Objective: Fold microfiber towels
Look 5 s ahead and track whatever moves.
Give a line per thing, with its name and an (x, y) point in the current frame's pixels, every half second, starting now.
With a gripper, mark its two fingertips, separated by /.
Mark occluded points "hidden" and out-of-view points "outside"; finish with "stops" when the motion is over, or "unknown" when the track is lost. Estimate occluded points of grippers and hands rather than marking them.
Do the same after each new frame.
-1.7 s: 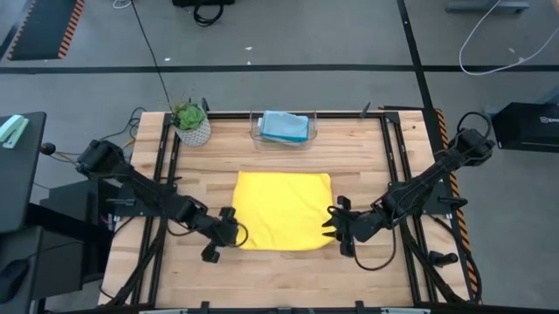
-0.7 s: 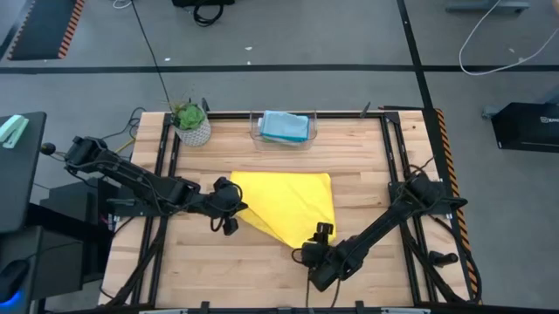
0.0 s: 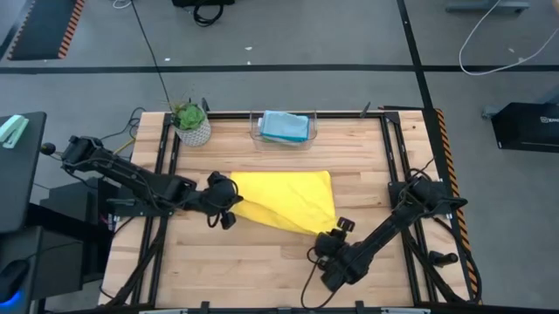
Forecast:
yellow microfiber towel: (284, 201) (281, 201) (279, 201) (278, 200) (278, 198) (277, 195) (276, 191) (274, 186) (275, 185) stops
robot's left gripper: (243, 199)/(243, 199) (235, 202)/(236, 203) (230, 205)/(230, 205) (227, 195)/(228, 195) (228, 191)/(228, 191) (228, 194)/(228, 194) (222, 179)/(222, 179) (223, 166)/(223, 166) (235, 163)/(235, 163) (232, 158)/(234, 160) (238, 157)/(241, 165)
robot's right gripper: (325, 238)/(327, 232) (332, 225)/(333, 222) (327, 245)/(328, 240) (319, 253)/(323, 239) (314, 242)/(317, 230) (316, 232)/(316, 231) (325, 198)/(325, 198) (322, 179)/(323, 179) (322, 175)/(322, 174) (323, 169)/(324, 168) (314, 176)/(321, 167)

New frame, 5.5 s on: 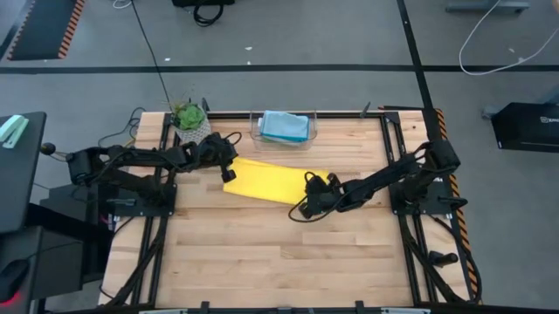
yellow microfiber towel: (278, 183) (284, 188) (291, 193) (295, 196) (296, 196) (293, 193) (293, 193) (295, 195) (296, 195) (297, 195) (296, 202)
robot's left gripper: (238, 155)/(238, 156) (240, 159)/(240, 160) (242, 177)/(243, 185) (247, 180)/(248, 185) (254, 177)/(254, 177) (250, 170)/(250, 171) (253, 167)/(253, 167) (252, 162)/(254, 165) (249, 159)/(252, 167) (242, 183)/(242, 184) (241, 187)/(241, 187)
robot's right gripper: (305, 191)/(306, 191) (327, 210)/(327, 210) (330, 202)/(331, 202) (328, 204)/(329, 203) (327, 203)/(328, 203) (324, 199)/(324, 199) (313, 206)/(314, 205) (315, 212)/(315, 211) (307, 199)/(308, 196) (280, 186)/(280, 186) (262, 186)/(262, 186)

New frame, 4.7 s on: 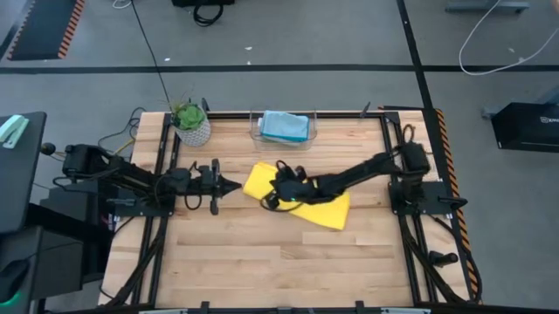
yellow microfiber towel: (297, 195) (295, 207) (293, 218) (289, 213) (285, 209) (281, 204) stops
robot's left gripper: (242, 186)/(242, 186) (241, 187)/(241, 188) (241, 188)/(241, 189) (242, 189)/(242, 190) (244, 188)/(244, 188) (244, 193)/(244, 193) (244, 194)/(244, 195) (244, 199)/(243, 200) (243, 203)/(243, 203) (241, 205)/(241, 206) (237, 225)/(232, 234)
robot's right gripper: (271, 183)/(272, 182) (257, 198)/(257, 197) (264, 248)/(264, 248) (318, 212)/(318, 211) (308, 188)/(308, 188) (292, 187)/(292, 187) (308, 199)/(309, 199) (312, 183)/(312, 183) (311, 172)/(311, 172) (294, 157)/(294, 157) (289, 181)/(289, 181)

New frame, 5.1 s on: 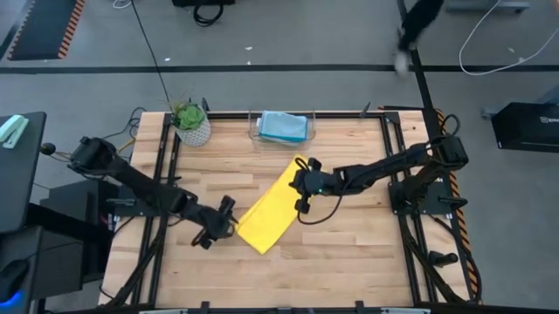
yellow microfiber towel: (281, 204) (281, 206) (282, 212) (283, 219) (284, 219) (283, 221) (282, 222) (280, 223) (279, 223) (277, 222) (274, 222)
robot's left gripper: (238, 224)/(232, 235) (240, 223)/(238, 226) (250, 243)/(249, 244) (253, 258)/(250, 265) (268, 259)/(264, 270) (265, 265)/(265, 265) (263, 262)/(263, 263) (256, 261)/(255, 262) (255, 262)/(254, 263) (253, 264)/(253, 265) (245, 256)/(244, 262)
robot's right gripper: (290, 185)/(290, 184) (290, 187)/(290, 187) (296, 217)/(296, 215) (299, 227)/(299, 223) (301, 232)/(301, 228) (301, 233)/(302, 229) (302, 233)/(302, 229) (300, 231)/(300, 228) (279, 191)/(279, 190) (279, 183)/(279, 183) (280, 185)/(281, 184)

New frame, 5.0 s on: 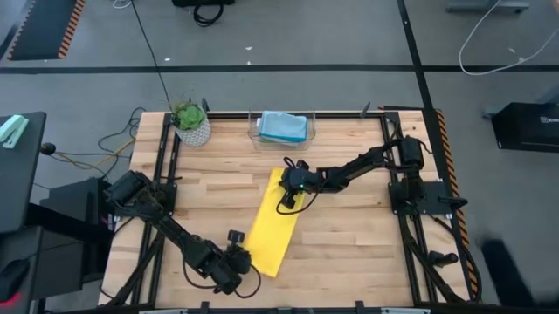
robot's left gripper: (246, 257)/(245, 262) (238, 252)/(233, 265) (232, 250)/(231, 252) (230, 244)/(226, 255) (239, 253)/(232, 264) (242, 256)/(238, 262) (250, 258)/(250, 258) (261, 257)/(261, 258) stops
robot's right gripper: (280, 185)/(281, 184) (281, 186)/(281, 185) (281, 187)/(281, 187) (282, 189)/(282, 189) (281, 188)/(281, 187) (281, 189)/(281, 189) (293, 212)/(292, 207) (299, 259)/(298, 244) (292, 285)/(292, 269) (287, 282)/(290, 268) (291, 277)/(291, 275)

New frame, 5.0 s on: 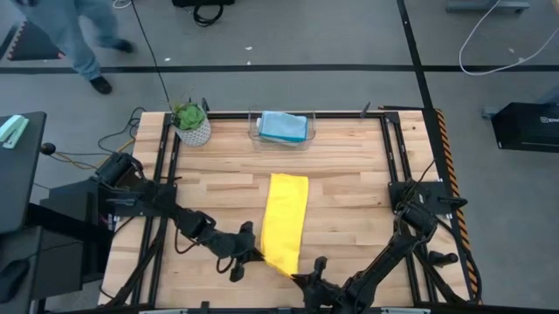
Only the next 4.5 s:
yellow microfiber towel: (285, 223) (279, 219) (276, 207) (276, 196) (279, 190) (279, 184) (278, 181) (277, 179) (279, 179) (284, 179)
robot's left gripper: (265, 259)/(265, 260) (257, 243)/(257, 243) (259, 198)/(259, 198) (256, 182)/(258, 188) (250, 187)/(251, 196) (256, 177)/(256, 177) (257, 168)/(257, 169) (251, 156)/(252, 157) (260, 164)/(260, 165) (265, 168)/(265, 169)
robot's right gripper: (291, 277)/(291, 275) (294, 250)/(294, 249) (295, 202)/(295, 201) (296, 185)/(296, 185) (293, 170)/(294, 169) (289, 166)/(289, 166) (286, 161)/(287, 160) (286, 181)/(286, 180) (285, 160)/(285, 159) (288, 151)/(288, 150)

